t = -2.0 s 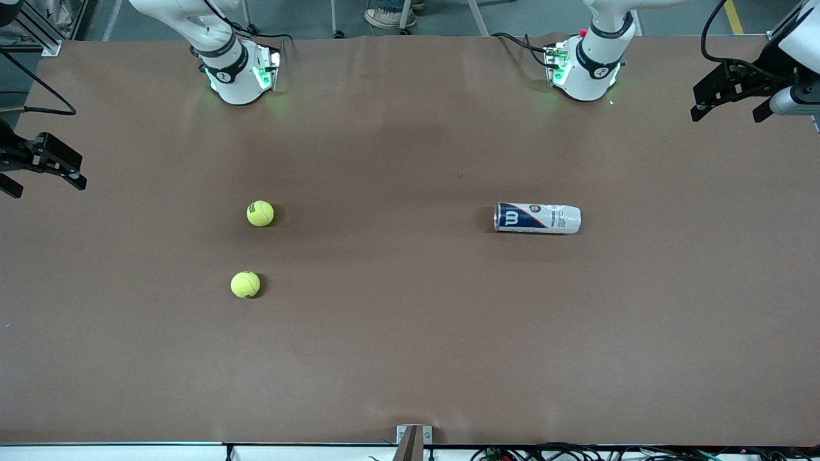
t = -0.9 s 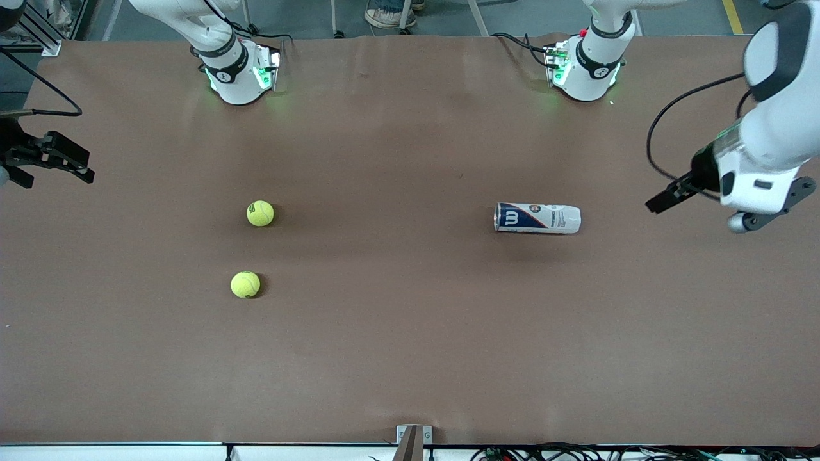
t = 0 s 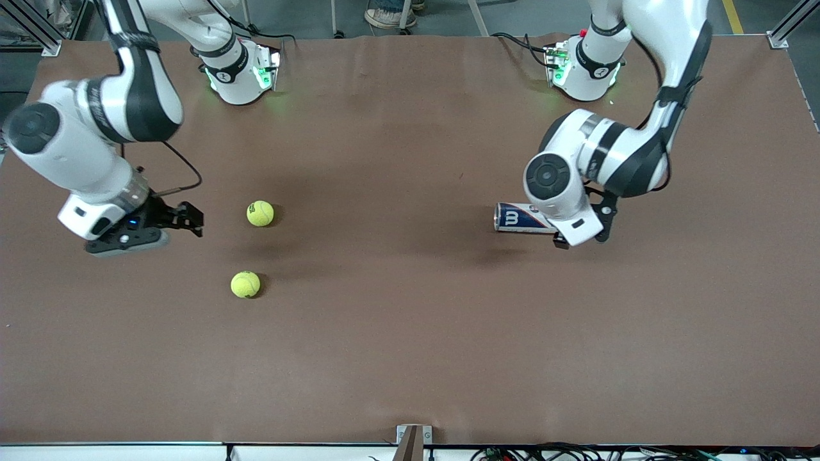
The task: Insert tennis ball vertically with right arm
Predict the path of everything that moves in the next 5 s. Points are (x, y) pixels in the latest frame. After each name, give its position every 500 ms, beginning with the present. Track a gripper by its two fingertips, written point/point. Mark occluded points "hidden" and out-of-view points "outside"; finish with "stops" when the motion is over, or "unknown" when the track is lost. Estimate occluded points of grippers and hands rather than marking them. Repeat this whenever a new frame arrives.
white and blue tennis ball can: (537, 218) (537, 218) (537, 215) (537, 212) (537, 210) (537, 210) (536, 213) (531, 222) (520, 225) (494, 231) (445, 244)
robot's left gripper: (567, 237)/(575, 201) (547, 232)/(548, 198) (541, 226)/(542, 194) (546, 225)/(546, 194) (547, 224)/(546, 192) (548, 222)/(548, 197) (547, 225)/(546, 201) (542, 236)/(542, 211) (534, 240)/(537, 213) (499, 253)/(502, 226) (450, 265)/(454, 239)
robot's right gripper: (157, 242)/(199, 234) (195, 268)/(232, 261) (217, 282)/(252, 275) (222, 288)/(256, 282) (225, 287)/(259, 280) (232, 289)/(256, 284) (232, 292)/(255, 287) (227, 293)/(251, 288) (220, 292)/(244, 287) (219, 293)/(243, 288) (221, 285)/(245, 281)

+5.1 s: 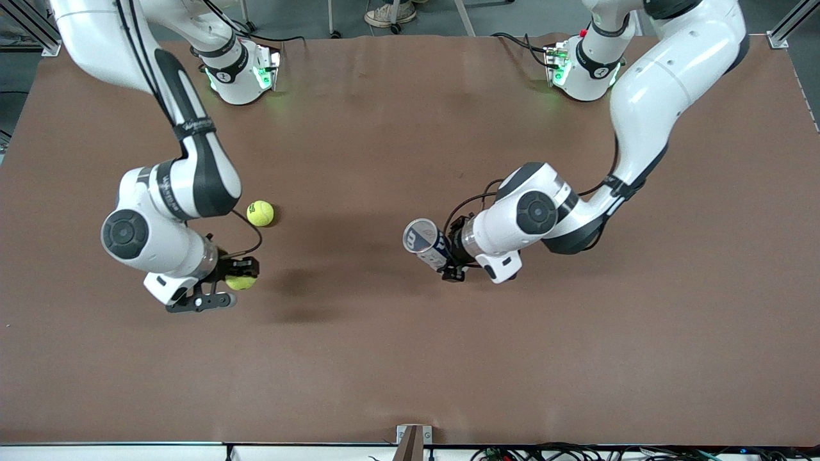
yellow tennis ball: (240, 275) (310, 242) (338, 223) (353, 219) (375, 231) (382, 238) (394, 246) (400, 249) stops
white and blue tennis ball can: (432, 247) (405, 247) stops
robot's left gripper: (440, 270)/(444, 244) (412, 269)/(415, 243) stops
robot's right gripper: (228, 277)/(253, 274) (307, 237)/(333, 238) (324, 219)/(349, 221) (342, 214)/(368, 218) (366, 229)/(390, 234) (372, 234)/(396, 240) (372, 231)/(406, 237) (360, 237)/(397, 243) (247, 253)/(286, 254) (215, 252)/(251, 250) (221, 223)/(255, 221)

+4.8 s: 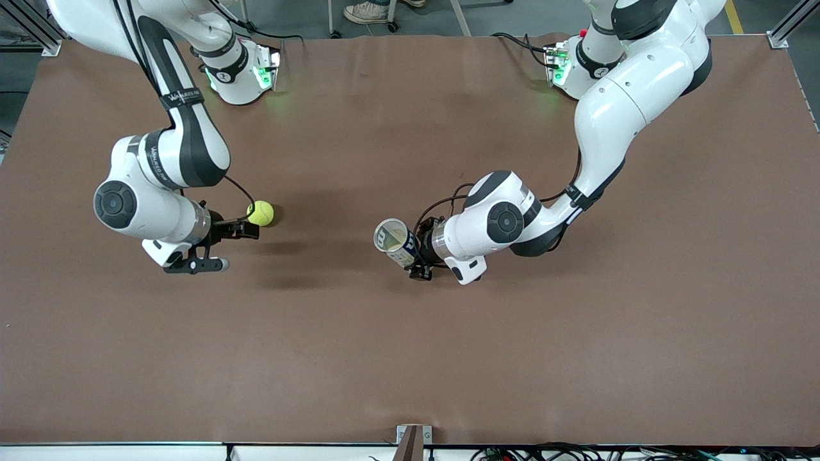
yellow tennis ball: (260, 214) (260, 214) (260, 214) (260, 214) (265, 213) (276, 211) (287, 209) (325, 213) (364, 231) (380, 243) (389, 241)
robot's right gripper: (220, 236)/(255, 234) (225, 214)/(258, 212) (230, 215)/(263, 214) (240, 219)/(271, 217) (247, 217)/(274, 215) (251, 218)/(272, 216) (246, 217)/(271, 216) (317, 206)/(344, 210) (358, 235)/(384, 241) (370, 243)/(395, 250) (378, 239)/(403, 246)

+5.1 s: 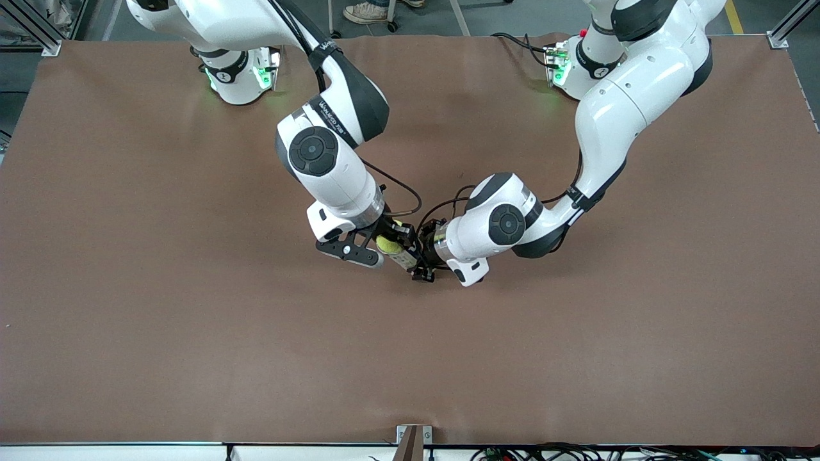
yellow tennis ball: (391, 241) (398, 250) (428, 256) (456, 257) (479, 249) (502, 241) (502, 241) (503, 243) (487, 243) (464, 246) (475, 252)
white and blue tennis ball can: (401, 250) (402, 250) (429, 257) (456, 258) (479, 249) (502, 241) (502, 241) (505, 243) (488, 243) (465, 246) (476, 253)
robot's left gripper: (410, 270)/(414, 244) (410, 271)/(415, 245) (421, 279)/(426, 252) (468, 279)/(474, 252) (491, 266)/(499, 239) (491, 266)/(499, 239) (491, 266)/(499, 239) (498, 265)/(506, 238) (484, 269)/(491, 242) (460, 272)/(467, 245) (470, 278)/(476, 252)
robot's right gripper: (379, 239)/(405, 245) (370, 237)/(407, 246) (315, 196)/(357, 207) (215, 151)/(259, 159) (118, 135)/(164, 139) (61, 141)/(108, 146) (20, 157)/(71, 161) outside/(52, 175) (5, 174)/(64, 177) (15, 178)/(73, 180) (16, 179)/(74, 181)

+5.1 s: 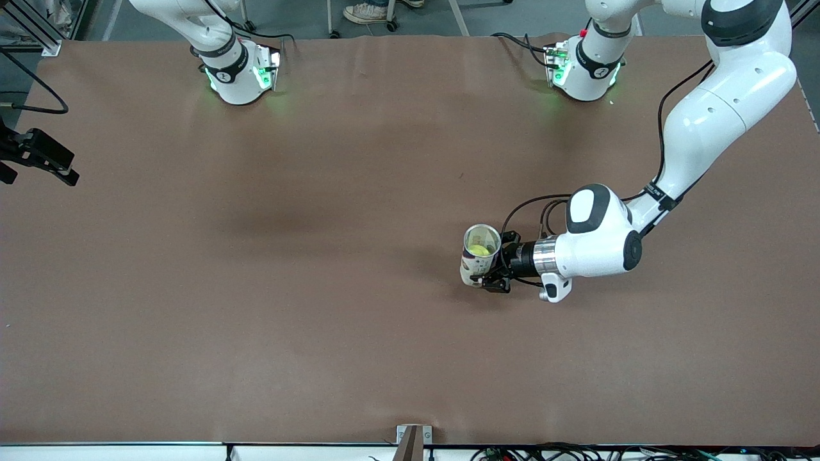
yellow tennis ball: (478, 254) (476, 243) (465, 235) stops
white and blue tennis ball can: (479, 255) (476, 245) (466, 237) stops
robot's left gripper: (472, 278)/(478, 252) (468, 264)/(475, 238) (457, 255)/(465, 229) (450, 255)/(458, 229) (455, 261)/(464, 229) (467, 260)/(476, 228) (483, 254)/(496, 223) (538, 267)/(561, 240) (600, 291)/(631, 271) (660, 276)/(700, 265) (683, 236)/(734, 232)

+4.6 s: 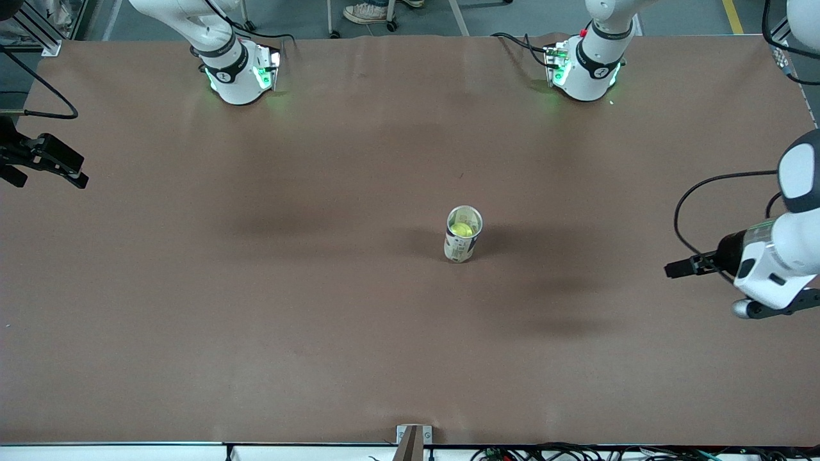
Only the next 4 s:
robot's left gripper: (669, 272)/(710, 263) (685, 229)/(738, 225) (696, 179)/(748, 175) (696, 148)/(748, 144) (695, 137)/(749, 135) stops

